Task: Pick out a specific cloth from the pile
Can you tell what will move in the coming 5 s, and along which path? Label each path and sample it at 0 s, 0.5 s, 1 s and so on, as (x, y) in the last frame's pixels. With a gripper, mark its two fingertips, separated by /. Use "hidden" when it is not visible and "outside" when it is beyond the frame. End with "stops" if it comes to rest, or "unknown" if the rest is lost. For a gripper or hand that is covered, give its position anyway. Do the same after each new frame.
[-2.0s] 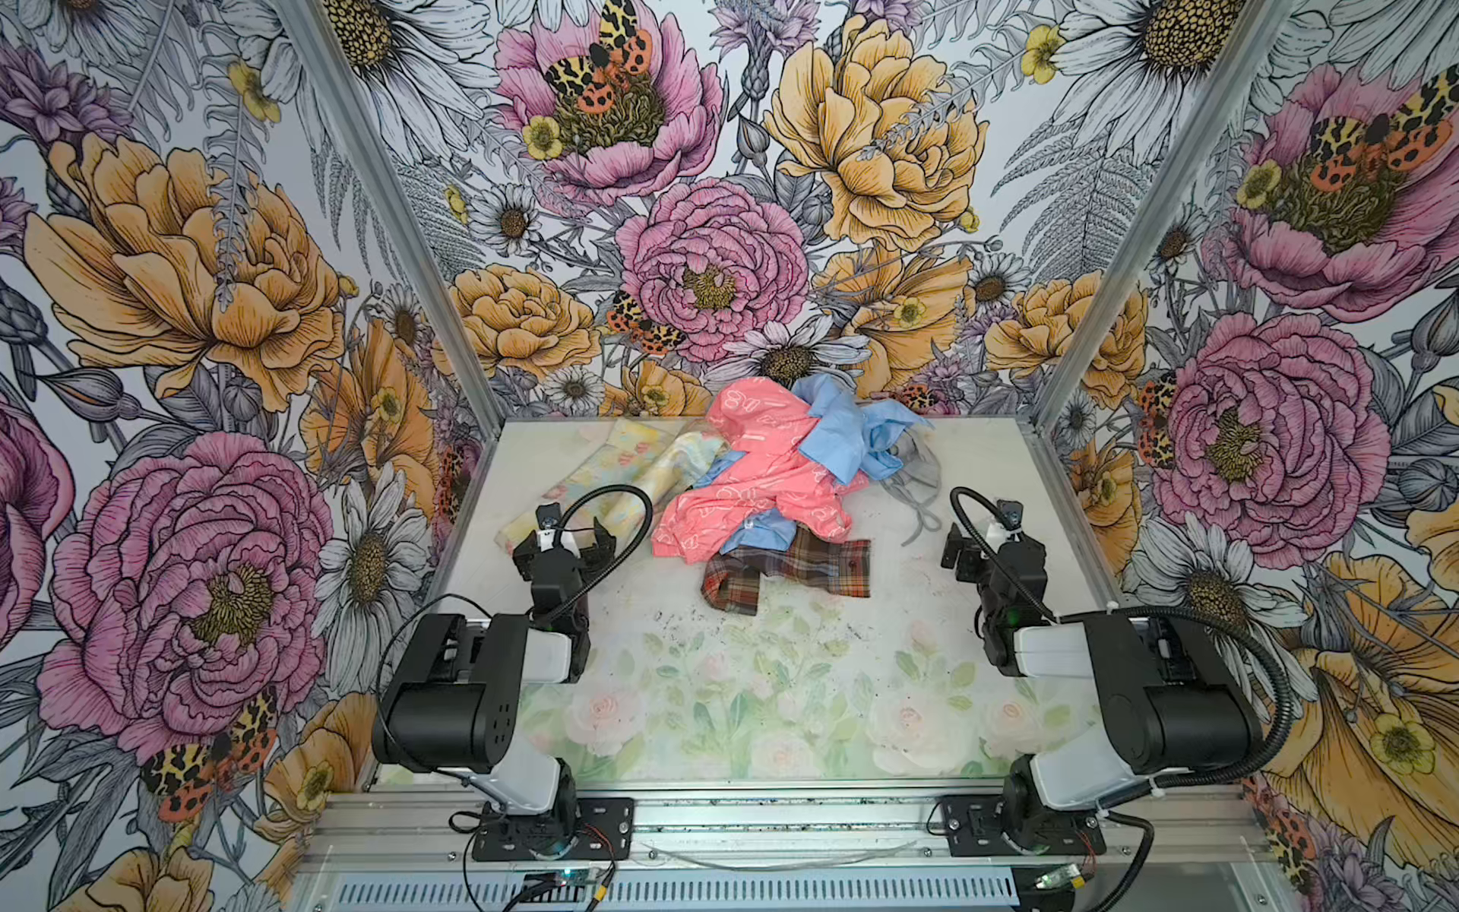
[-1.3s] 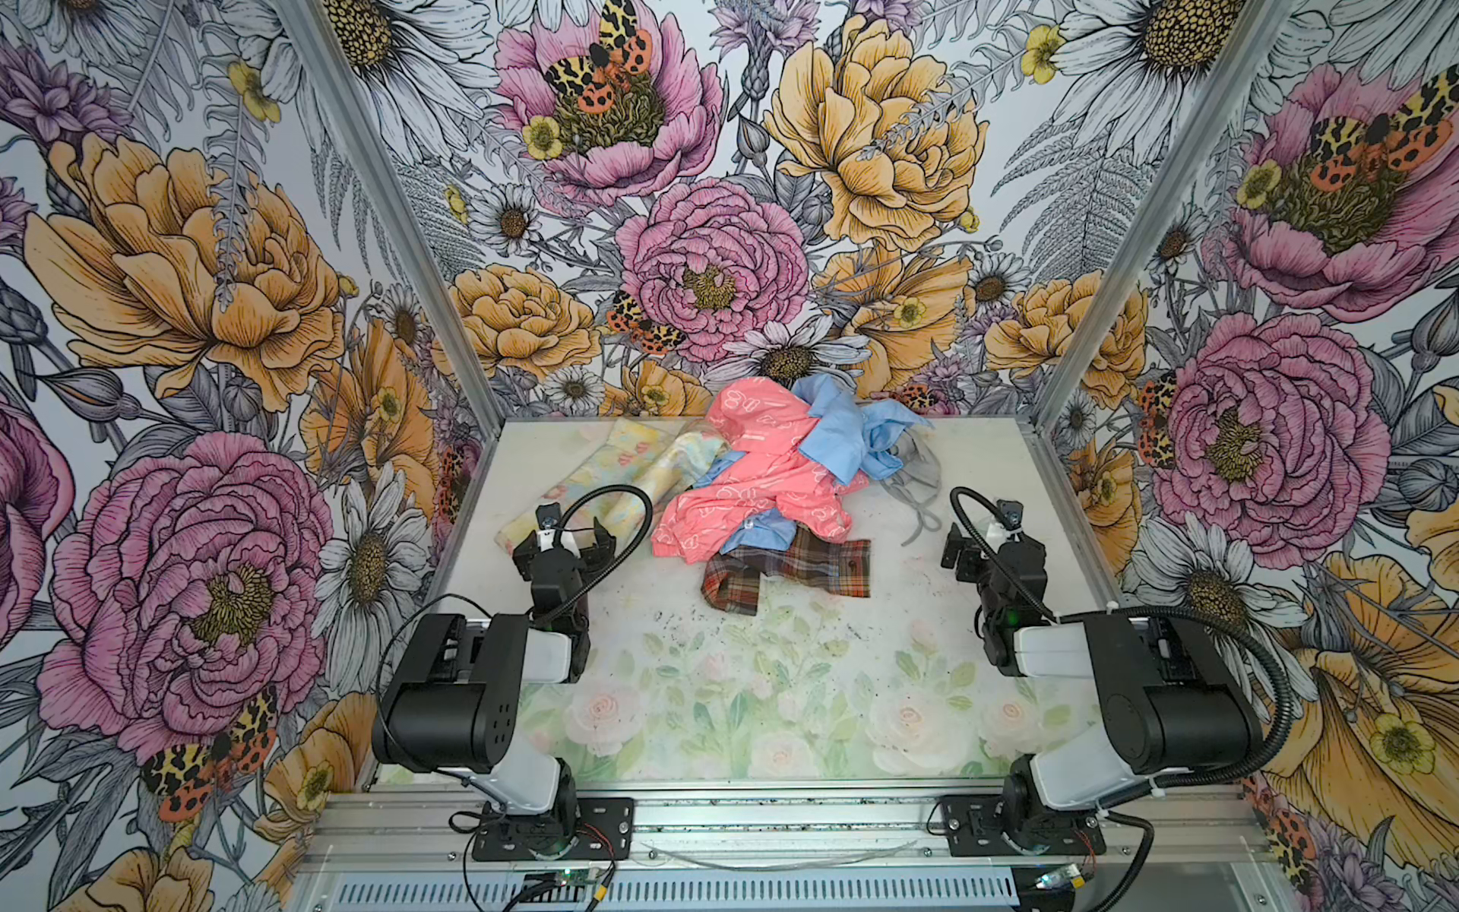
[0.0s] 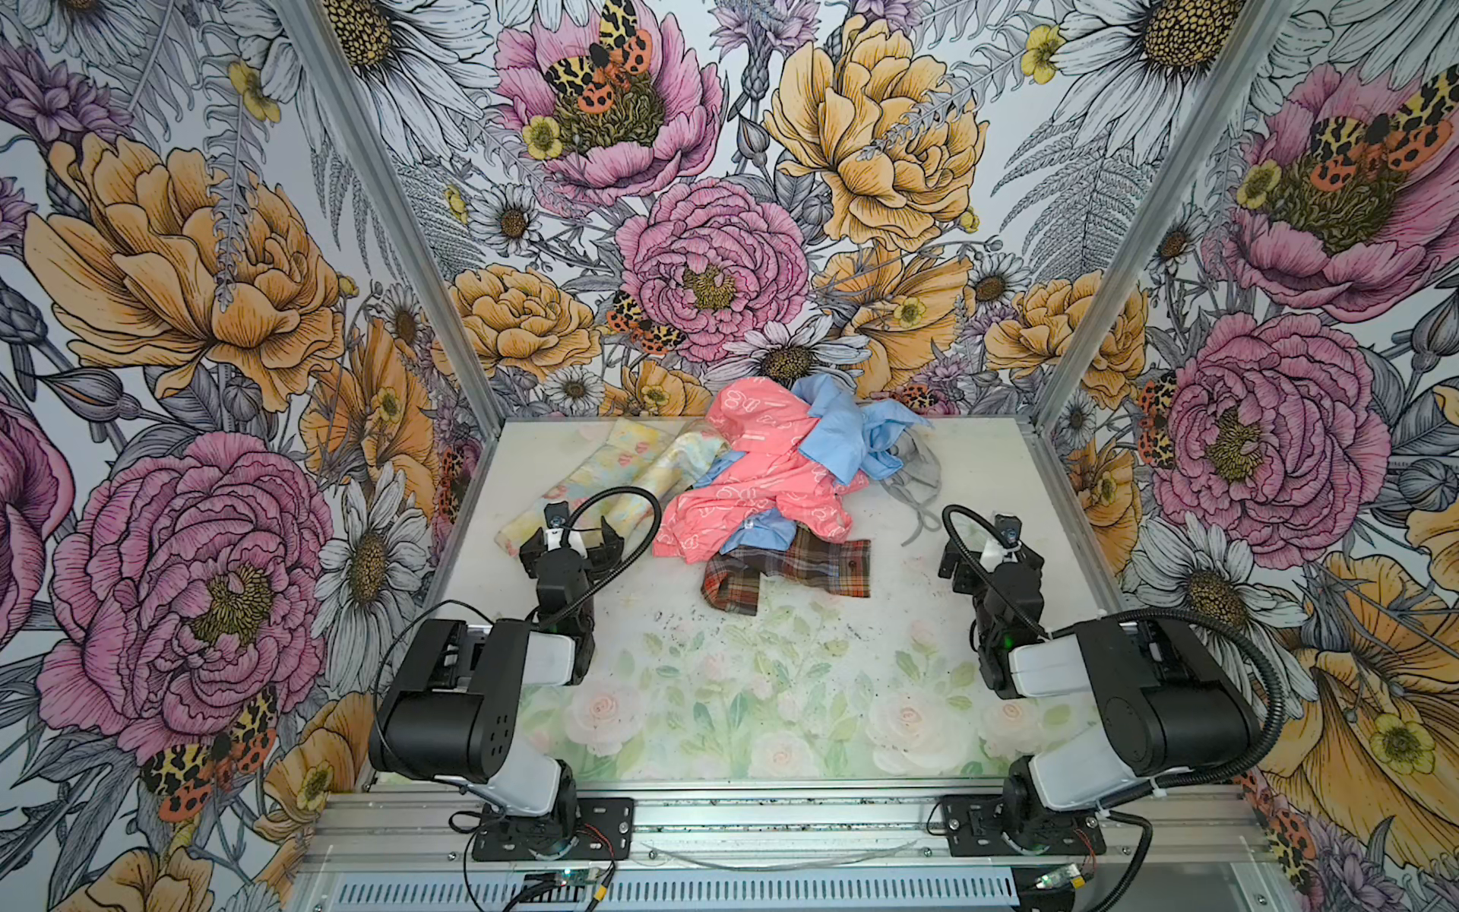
light blue cloth: (821, 451) (821, 451) (821, 451) (821, 451) (821, 451) (821, 442) (833, 408) (843, 391) (848, 392) (863, 384) (866, 383)
pink patterned cloth: (759, 477) (759, 477) (759, 477) (759, 477) (759, 477) (763, 474) (779, 468) (777, 491) (777, 503) stops
left gripper: (547, 522)/(602, 520) (559, 497)/(625, 492) (607, 488)/(663, 485) (657, 488)/(704, 487) (698, 506)/(737, 514) (711, 512)/(746, 524) (701, 503)/(738, 519) (691, 482)/(730, 492) (763, 411)/(804, 424) (813, 393)/(846, 405) (818, 370)/(831, 375)
right gripper: (951, 534)/(1005, 531) (948, 531)/(1005, 531) (957, 494)/(1011, 496) (936, 466)/(982, 468) (862, 439)/(891, 435) (829, 403)/(840, 399) (837, 309)/(847, 305) (843, 284)/(852, 282) (858, 298)/(867, 293) (883, 271)/(892, 266) (924, 333)/(948, 330)

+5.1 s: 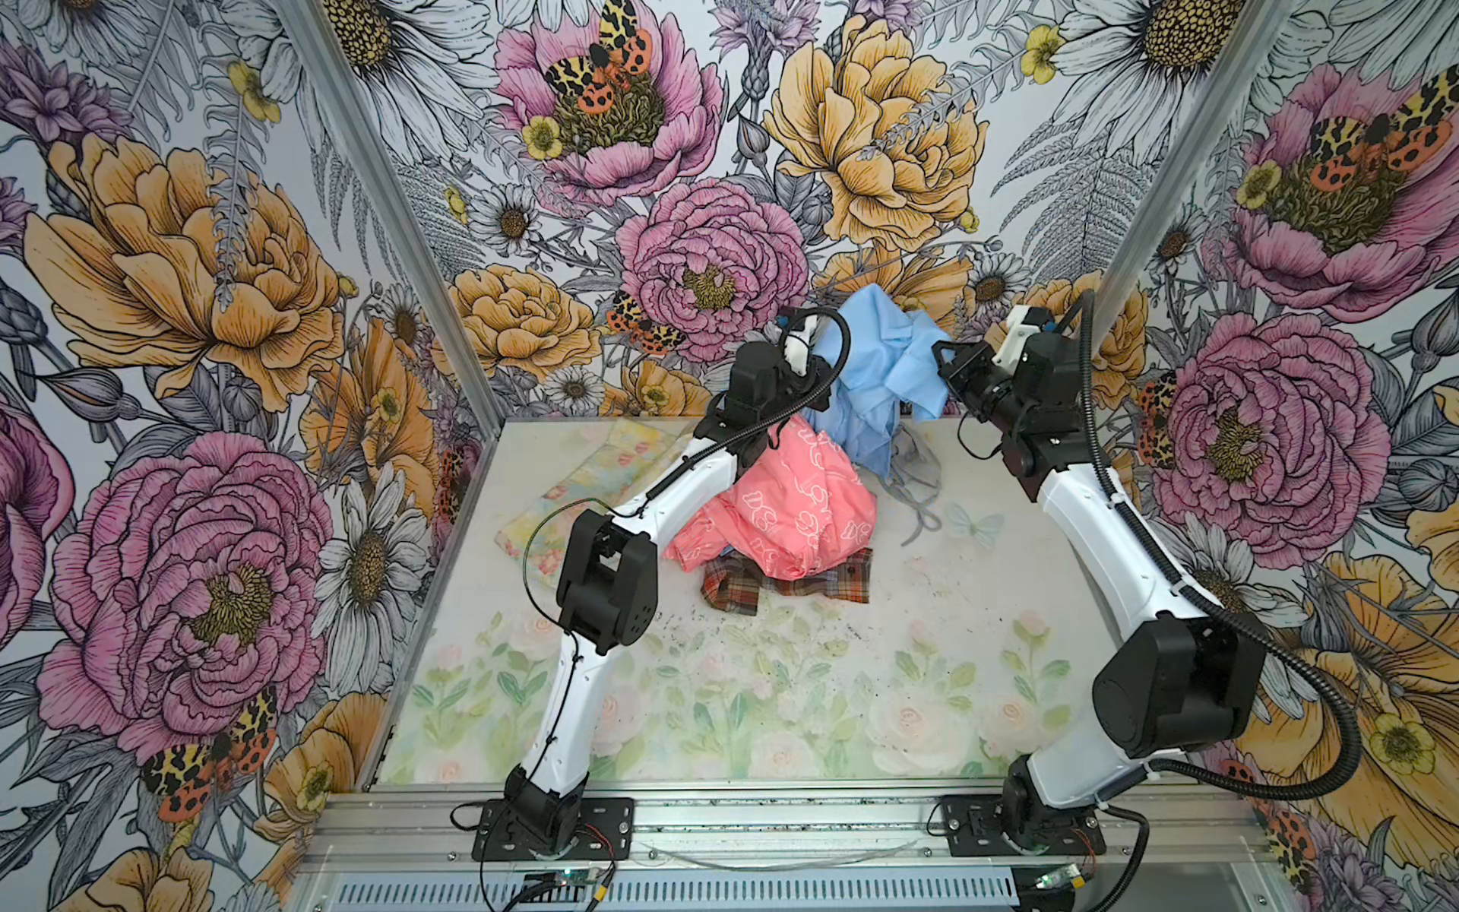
light blue cloth: (866, 383) (807, 342) (800, 392) (785, 390) (843, 372) (987, 326) (1090, 406) (1059, 536) (1030, 620) (1017, 640) (1018, 636)
pink patterned cloth: (782, 506) (775, 561) (766, 602) stops
left gripper: (818, 365)/(828, 369) (784, 262)/(793, 267) (792, 316)/(801, 321) (780, 328)/(789, 332) (761, 359)/(776, 364) (791, 401)/(828, 408) (814, 435)/(859, 445) (812, 450)/(856, 461) (802, 463)/(846, 474) (789, 473)/(832, 485) (774, 482)/(817, 493)
right gripper: (932, 347)/(960, 344) (884, 406)/(916, 404) (813, 424)/(857, 408) (786, 420)/(823, 406) (862, 369)/(871, 363) (1024, 312)/(1033, 306) (1128, 413)/(1138, 404) (1071, 517)/(1080, 510) (1024, 580)/(1033, 573) (1008, 611)/(1020, 602) (1018, 579)/(1049, 555)

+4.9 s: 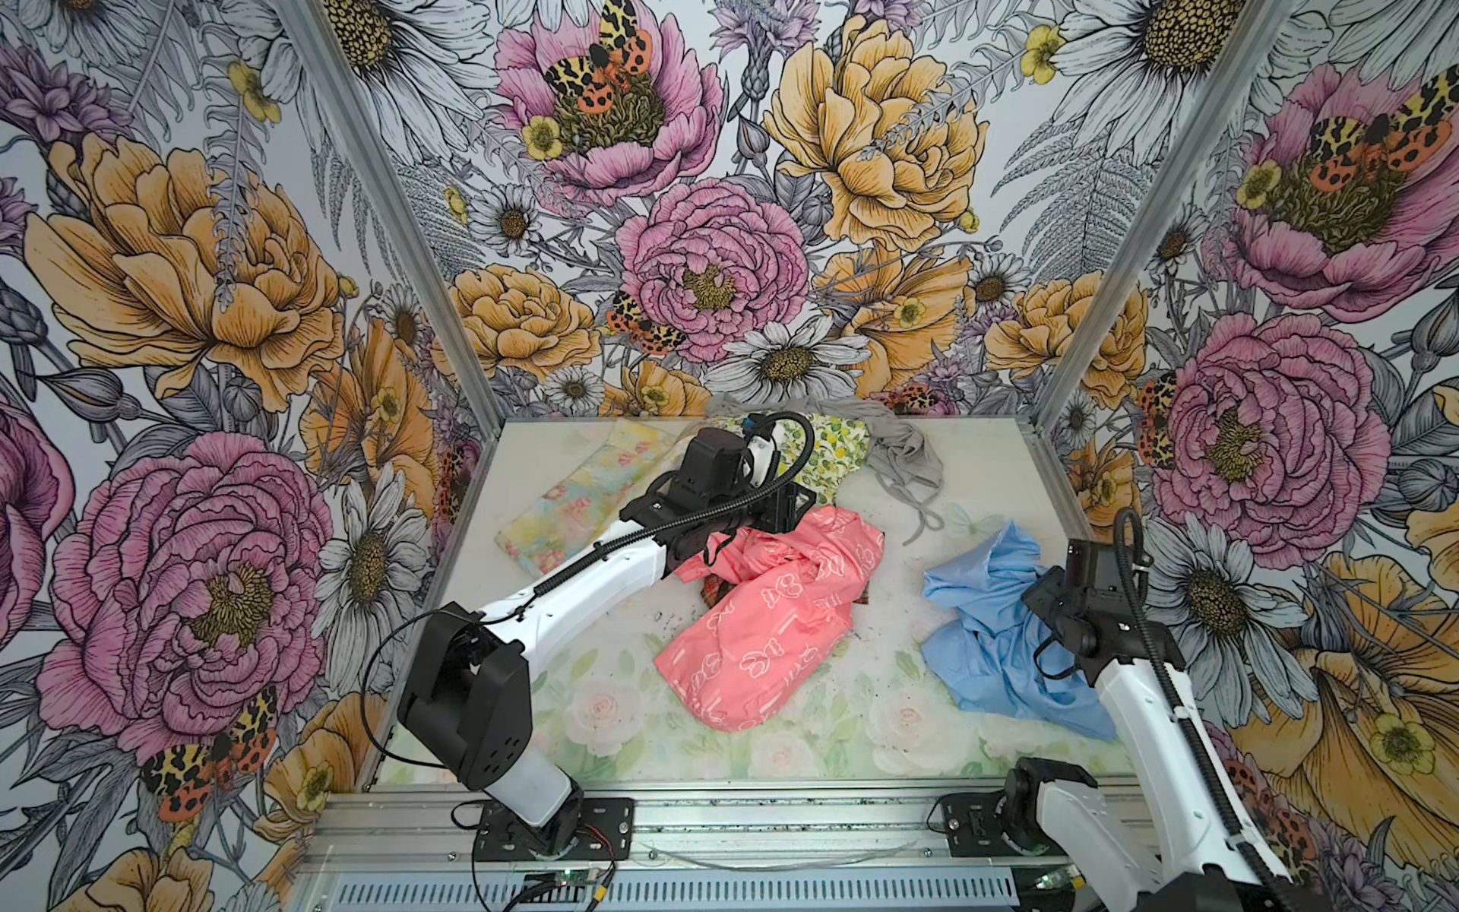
left gripper: (775, 481)/(818, 492) (766, 488)/(812, 499) (756, 502)/(800, 515) (753, 508)/(796, 521) (752, 509)/(795, 523) (732, 503)/(776, 515) (643, 463)/(689, 465) (555, 506)/(605, 501) (541, 518)/(596, 511) (537, 529)/(592, 522) (541, 532)/(597, 526)
right gripper: (1021, 595)/(1053, 570) (994, 479)/(1019, 458) (950, 493)/(981, 480) (955, 556)/(983, 543) (960, 612)/(983, 591) (954, 591)/(982, 567) (969, 502)/(1001, 483) (959, 513)/(1003, 517) (963, 524)/(1010, 531) stops

